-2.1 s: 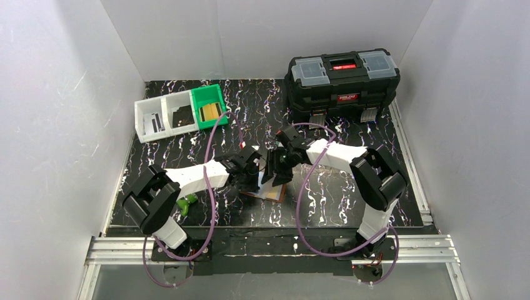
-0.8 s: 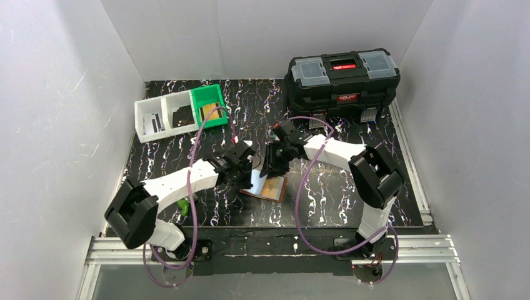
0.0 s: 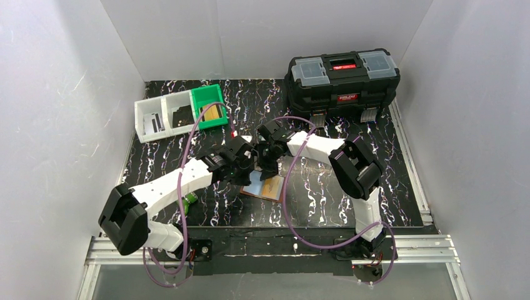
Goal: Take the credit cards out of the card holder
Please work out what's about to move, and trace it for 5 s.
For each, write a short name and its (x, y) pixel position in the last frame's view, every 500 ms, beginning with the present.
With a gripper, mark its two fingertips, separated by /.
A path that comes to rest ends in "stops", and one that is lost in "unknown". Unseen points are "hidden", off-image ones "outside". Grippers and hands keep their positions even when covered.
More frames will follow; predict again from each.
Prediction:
orange credit card: (272, 187) (272, 187) (271, 187) (270, 186) (269, 186) (269, 187) (267, 187) (264, 187) (261, 187) (257, 188) (253, 188)
robot's left gripper: (247, 182)/(249, 183) (260, 182)/(262, 182) (262, 180)/(265, 180) (260, 183)/(263, 182) (261, 185)/(264, 184) (262, 186)/(263, 185) (259, 186)/(260, 186) (257, 186)/(257, 186) (255, 186)/(255, 186) (250, 187)/(250, 186) (246, 188)/(247, 188)
robot's right gripper: (245, 175)/(260, 178) (267, 172)/(279, 176) (278, 183)/(281, 184) (276, 179)/(277, 179) (275, 179)/(277, 179) (275, 179)/(277, 179) (274, 180)/(275, 180) stops

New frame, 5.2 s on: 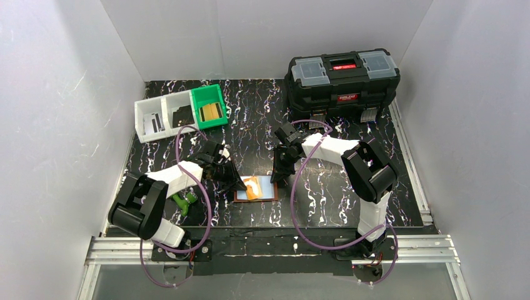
orange credit card: (251, 188) (248, 186) (246, 183) (248, 168) (253, 150) (256, 143) (257, 143) (253, 143) (247, 134) (225, 120) (212, 113)
robot's left gripper: (246, 188)/(246, 188) (243, 187)/(243, 187) (241, 181)/(242, 181) (242, 171)/(243, 170) (249, 144)/(249, 144) (250, 143)/(251, 143) (251, 145)/(252, 141) (251, 143)/(252, 140) (249, 140)/(250, 140) (228, 113)/(229, 113) (211, 101)/(212, 101)
robot's right gripper: (273, 181)/(273, 181) (273, 181)/(273, 181) (273, 180)/(276, 180) (263, 163)/(279, 166) (264, 149)/(274, 157) (262, 145)/(264, 148) (261, 145)/(261, 145) (256, 147)/(256, 147) (255, 147)/(263, 159) (270, 155)/(285, 164) (281, 158)/(300, 164)

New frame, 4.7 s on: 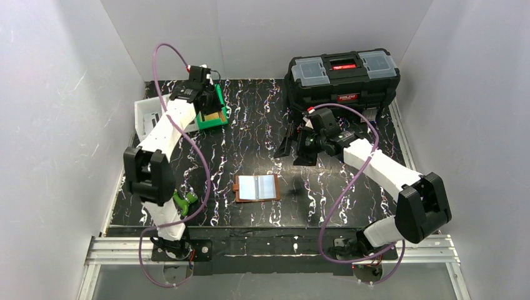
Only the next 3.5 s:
robot's left gripper: (220, 109)/(220, 109) (208, 100)/(208, 99) (204, 104)/(208, 104) (206, 97)/(220, 97) (230, 117)/(246, 117) (242, 152)/(259, 154) (253, 168)/(269, 171) (257, 173)/(274, 177)
robot's right gripper: (275, 156)/(293, 163) (284, 159)/(303, 165) (288, 164)/(308, 169) (289, 164)/(309, 169) (294, 162)/(315, 168) (304, 164)/(324, 172) stops

